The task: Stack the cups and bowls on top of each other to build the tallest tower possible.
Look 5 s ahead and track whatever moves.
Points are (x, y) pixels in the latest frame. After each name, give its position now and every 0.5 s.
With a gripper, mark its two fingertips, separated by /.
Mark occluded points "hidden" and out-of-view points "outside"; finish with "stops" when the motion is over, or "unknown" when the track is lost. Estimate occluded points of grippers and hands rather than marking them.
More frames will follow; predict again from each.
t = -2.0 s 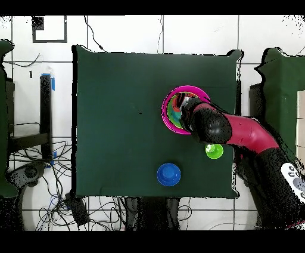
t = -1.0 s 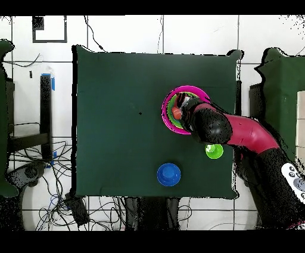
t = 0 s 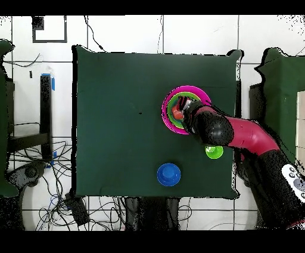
orange cup: (183, 111) (183, 111) (184, 111) (183, 110) (183, 110) (183, 110) (183, 110) (183, 110) (183, 110) (183, 108) (187, 106)
gripper: (184, 98)/(192, 101) (185, 99)/(194, 103) (188, 98)/(196, 101) (189, 100)/(197, 103) (192, 105)/(200, 108) (194, 105)/(202, 109) (189, 105)/(197, 109) (184, 106)/(192, 110) (179, 106)/(182, 107) (177, 105)/(177, 105) (180, 102)/(180, 102)

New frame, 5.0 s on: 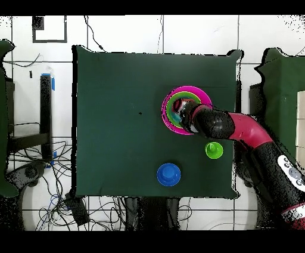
orange cup: (186, 107) (194, 102) (207, 100) (204, 107) (196, 119) (198, 124) (201, 126) (201, 127) (205, 128) (219, 136) (218, 137)
teal bowl: (184, 110) (184, 110) (184, 110) (184, 110) (184, 110) (184, 111) (186, 115) (188, 118) (186, 117) stops
green bowl: (184, 110) (184, 110) (184, 110) (184, 110) (184, 110) (185, 112) (187, 116) (189, 119) (187, 117) stops
gripper: (179, 103)/(179, 103) (186, 98)/(186, 98) (200, 95)/(200, 95) (197, 103)/(197, 103) (188, 115)/(188, 115) (191, 120)/(191, 120) (195, 122)/(195, 122) (194, 124)/(194, 124) (197, 123)/(197, 123) (214, 132)/(214, 132) (214, 131)/(214, 131)

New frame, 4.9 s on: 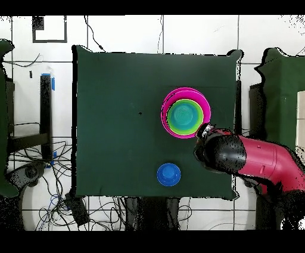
orange cup: (220, 137) (212, 133) (206, 132) (201, 126) (199, 120) (195, 117) (191, 116) (188, 116) (185, 116) stops
gripper: (216, 133)/(216, 133) (207, 128)/(207, 128) (200, 128)/(200, 128) (195, 123)/(195, 123) (191, 116)/(191, 116) (188, 110)/(188, 110) (184, 110)/(184, 110) (180, 110)/(180, 110) (174, 108)/(182, 112) (173, 107)/(181, 111) (178, 104)/(186, 108)

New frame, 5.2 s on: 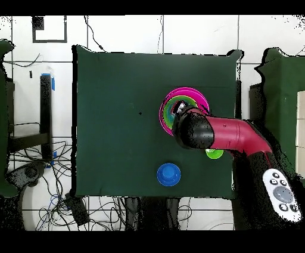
gripper: (184, 103)/(193, 108) (194, 109)/(203, 115) (190, 113)/(199, 120) (183, 120)/(192, 127) (179, 118)/(188, 124) (175, 124)/(183, 130) (169, 127)/(178, 133) (164, 129)/(173, 135) (157, 131)/(165, 136) (149, 132)/(157, 137) (152, 134)/(160, 139)

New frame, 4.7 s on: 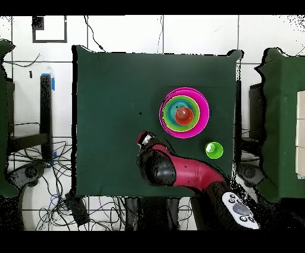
gripper: (149, 132)/(156, 137) (157, 135)/(164, 140) (169, 135)/(176, 141) (167, 138)/(174, 144) (159, 142)/(167, 148) (159, 144)/(166, 150) (158, 151)/(165, 156) (154, 154)/(160, 159) (154, 153)/(160, 159) (160, 148)/(166, 154) (164, 144)/(171, 150)

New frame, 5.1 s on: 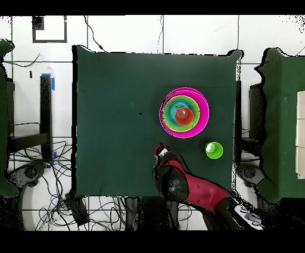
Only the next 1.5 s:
gripper: (164, 144)/(171, 150) (162, 145)/(169, 150) (159, 149)/(165, 155) (156, 153)/(162, 158)

